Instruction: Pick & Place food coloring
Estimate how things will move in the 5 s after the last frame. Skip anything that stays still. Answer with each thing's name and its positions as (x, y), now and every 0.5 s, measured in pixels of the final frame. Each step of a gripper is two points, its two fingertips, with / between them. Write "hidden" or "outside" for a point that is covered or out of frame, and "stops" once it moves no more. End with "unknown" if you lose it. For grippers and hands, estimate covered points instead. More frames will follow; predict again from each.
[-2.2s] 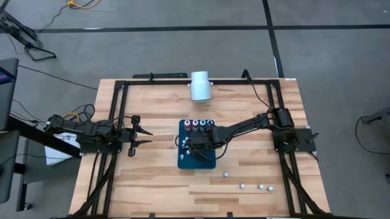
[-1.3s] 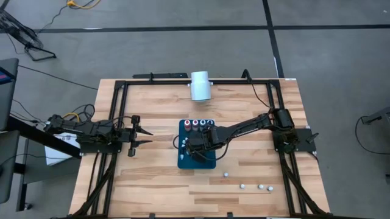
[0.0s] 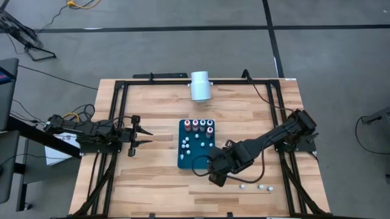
robot's right gripper: (216, 168)/(220, 159) (222, 175)/(228, 167) (223, 175)/(228, 167) (224, 176)/(229, 169) (224, 178)/(229, 173) (225, 177)/(227, 174) (225, 176)/(227, 174) (225, 175)/(226, 173) (223, 168)/(225, 166) (220, 163)/(222, 161) (215, 161)/(217, 158)

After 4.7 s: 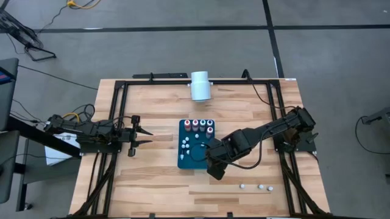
robot's right gripper: (218, 162)/(220, 160) (212, 161)/(213, 158) (199, 160)/(199, 157) (197, 156)/(197, 153) (202, 152)/(203, 149) (203, 153)/(203, 150) (201, 154)/(202, 151) (199, 154)/(200, 152) (200, 157)/(200, 154) (199, 158)/(200, 154) (198, 160)/(200, 153)

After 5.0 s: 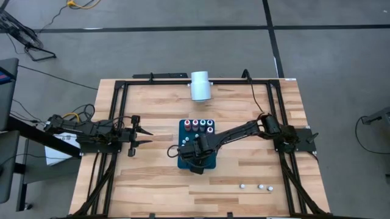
robot's right gripper: (198, 160)/(200, 153) (203, 158)/(205, 151) (211, 163)/(215, 157) (216, 174)/(221, 169) (227, 192)/(232, 187) (235, 200)/(242, 197) (248, 201)/(255, 200) (246, 188)/(251, 186) (242, 186)/(247, 184) stops

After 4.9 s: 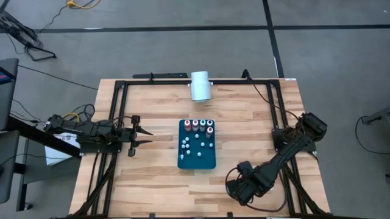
robot's right gripper: (242, 186)/(247, 184) (240, 184)/(244, 183) (240, 185)/(244, 184) (240, 186)/(244, 184) (239, 187)/(244, 185) (240, 187)/(243, 186) (237, 188)/(238, 187) (235, 184)/(236, 184) (226, 181)/(229, 178) stops

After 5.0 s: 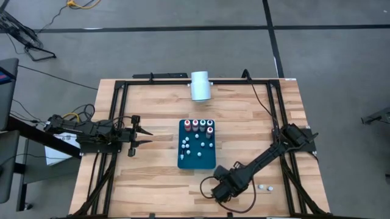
small white-capped food coloring bottle: hidden hidden hidden hidden hidden hidden (219, 172) (225, 161) (228, 151) (230, 142) (229, 138)
robot's right gripper: (226, 184)/(230, 178) (226, 185)/(230, 179) (225, 186)/(227, 181) (226, 185)/(227, 182) (220, 179)/(221, 178) (215, 175)/(217, 174) (219, 173)/(221, 171) (223, 160)/(225, 158) (227, 151)/(229, 151) (229, 140)/(230, 139) (228, 137)/(229, 136)

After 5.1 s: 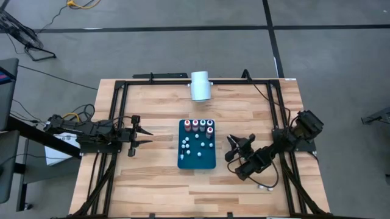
robot's right gripper: (228, 136)/(229, 135) (227, 133)/(228, 132) (224, 135)/(226, 134) (222, 138)/(227, 134) (221, 142)/(227, 137) (226, 142)/(231, 137) (243, 142)/(247, 135) (242, 139)/(245, 131) (235, 135)/(235, 126) (228, 136)/(227, 128) (227, 141)/(227, 133)

